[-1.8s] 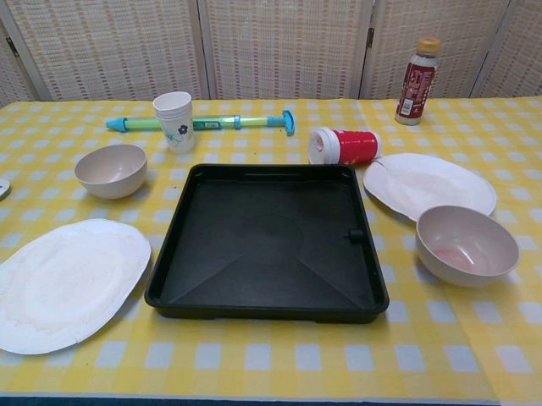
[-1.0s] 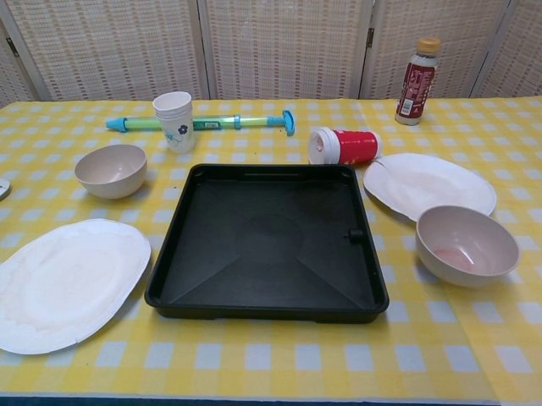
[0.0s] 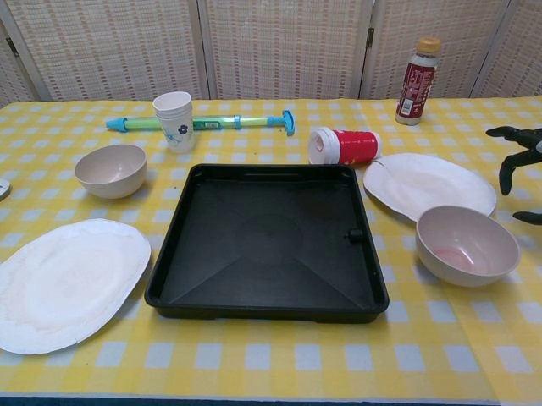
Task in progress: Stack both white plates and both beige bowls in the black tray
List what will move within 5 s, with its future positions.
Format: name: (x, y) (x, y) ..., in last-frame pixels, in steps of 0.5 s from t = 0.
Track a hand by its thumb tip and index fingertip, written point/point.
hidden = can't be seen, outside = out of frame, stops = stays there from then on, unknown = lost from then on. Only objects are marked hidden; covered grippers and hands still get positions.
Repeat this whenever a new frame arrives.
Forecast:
white paper plate: (429, 189) (429, 187) (429, 188) (431, 186) (441, 174) (434, 151) (354, 165) (290, 202) (264, 222) (267, 232) (269, 239)
right robot hand: (515, 215)/(505, 194) (491, 219)/(473, 200) (491, 221)/(469, 204) (482, 217)/(465, 205) (477, 193)/(473, 186) (475, 161)/(478, 152) (398, 176)/(400, 168) (336, 218)/(330, 206) (305, 240)/(290, 227) (310, 257)/(255, 189) (329, 284)/(261, 202)

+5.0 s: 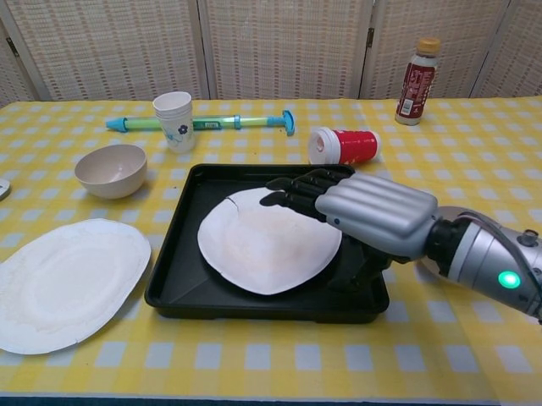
white paper plate: (64, 285) (64, 285) (64, 285) (64, 285) (64, 285) (65, 285) (66, 284) (68, 283) (72, 273) (58, 242) (98, 211)
left robot hand: outside outside outside outside outside (1, 350)/(3, 321) (6, 350)/(21, 323) (20, 352)/(36, 324) (36, 332)/(30, 325) (17, 291)/(6, 285) (56, 257)/(45, 251)

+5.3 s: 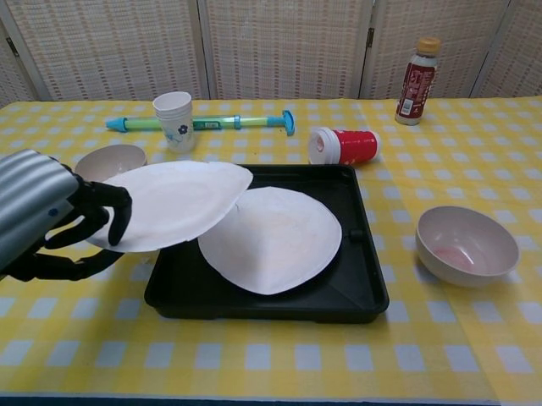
white paper plate: (166, 206) (258, 216) (264, 215) (267, 226) (266, 235) stops
beige bowl: (112, 171) (112, 171) (112, 171) (112, 171) (112, 171) (112, 171) (112, 171) (112, 171) (112, 168) (118, 162) (130, 157)
left robot hand: (122, 250)/(113, 244) (220, 261)/(213, 253) (240, 254)/(235, 248) (244, 265)/(247, 247) (232, 276)/(264, 212) (182, 238)/(208, 178) (85, 176)/(89, 164) (92, 189)/(97, 173) (98, 193)/(100, 178) (104, 188)/(102, 177) (113, 184)/(111, 171)

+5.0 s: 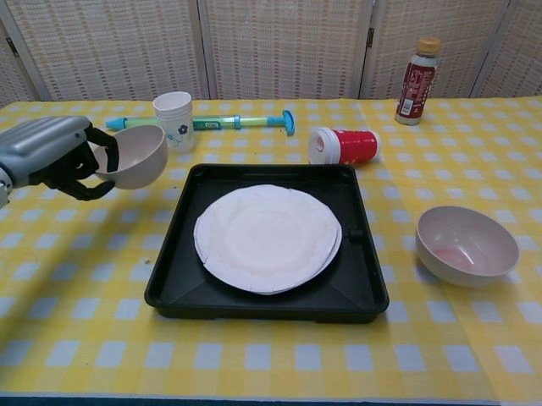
beige bowl: (130, 157) (192, 190) (245, 214) (261, 209) (277, 219) stops
left robot hand: (113, 184)/(111, 171) (161, 217)/(162, 203) (218, 244)/(220, 232) (237, 236)/(238, 224) (253, 246)/(266, 210) (212, 238)/(241, 152) outside outside outside outside outside
right robot hand: outside outside outside outside outside outside outside (540, 269)/(534, 236) (539, 274)/(523, 241) (523, 276)/(507, 250) (497, 274)/(492, 260)

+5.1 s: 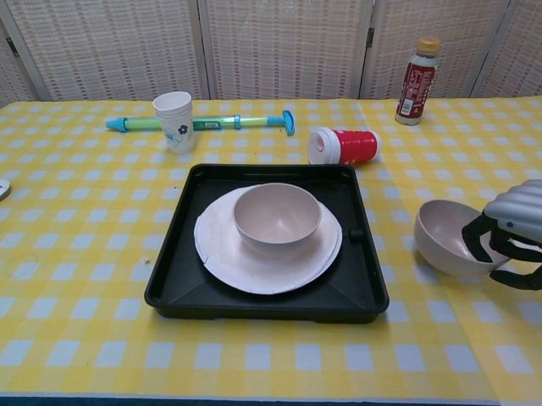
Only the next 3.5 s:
beige bowl: (462, 239) (454, 222) (430, 200) (341, 183) (276, 200) (275, 210) (276, 215) (277, 216)
right robot hand: (492, 274)/(489, 261) (487, 258)/(487, 246) (466, 234)/(465, 222) (378, 212)/(374, 201) (310, 226)/(305, 215) (306, 230)/(298, 220) (327, 211)/(299, 193) outside

